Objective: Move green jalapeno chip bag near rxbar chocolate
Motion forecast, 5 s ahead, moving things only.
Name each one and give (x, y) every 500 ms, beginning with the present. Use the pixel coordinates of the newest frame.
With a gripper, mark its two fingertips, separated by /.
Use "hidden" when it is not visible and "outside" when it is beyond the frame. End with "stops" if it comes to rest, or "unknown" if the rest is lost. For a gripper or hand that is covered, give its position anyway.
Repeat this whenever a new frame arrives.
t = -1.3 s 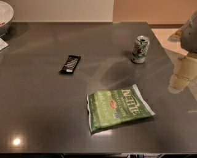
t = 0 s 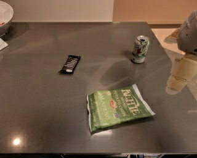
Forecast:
green jalapeno chip bag: (117, 108) (117, 108) (117, 108) (117, 108) (117, 108) (117, 108) (118, 110) (117, 110) (117, 110) (106, 94) (92, 72)
robot gripper: (171, 92)/(166, 40) (159, 100)/(149, 50) (147, 108)/(132, 59) (139, 121)/(122, 71) (133, 130)/(116, 80) (130, 131)/(114, 86) (124, 123)/(114, 96) (121, 117)/(116, 103) (120, 115)/(116, 105) (109, 98)/(106, 89) (95, 77)/(92, 68)

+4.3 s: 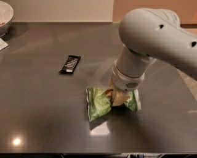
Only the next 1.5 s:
green jalapeno chip bag: (111, 102) (97, 80) (85, 66) (85, 63)
robot gripper: (114, 105)/(110, 96) (99, 84)/(96, 75) (88, 71)/(86, 63) (87, 68)/(86, 60)

